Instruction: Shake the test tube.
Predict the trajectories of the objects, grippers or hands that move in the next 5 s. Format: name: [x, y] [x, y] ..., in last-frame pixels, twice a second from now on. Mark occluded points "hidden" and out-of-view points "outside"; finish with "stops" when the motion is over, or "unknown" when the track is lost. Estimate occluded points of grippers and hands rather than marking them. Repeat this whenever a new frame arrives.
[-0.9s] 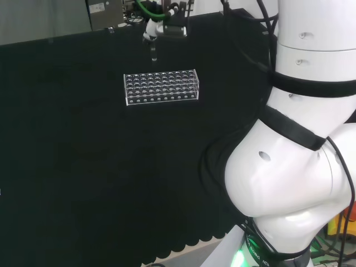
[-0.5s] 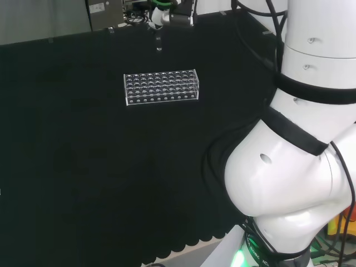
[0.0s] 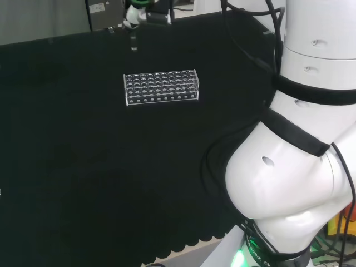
clear test tube: [133, 38] [120, 37] [153, 35] [184, 34] [186, 34] [142, 38] [122, 40] [154, 40] [193, 36] [190, 37] [148, 43]
robot's hand: [135, 26] [117, 24] [158, 23] [204, 23] [191, 24] [142, 27] [116, 28] [154, 30] [199, 24] [189, 26] [146, 31]

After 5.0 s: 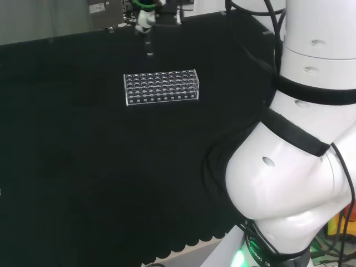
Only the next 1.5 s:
clear test tube: [148, 43] [112, 44] [138, 43] [192, 37]
robot's hand: [146, 31] [112, 30] [136, 31] [191, 26]

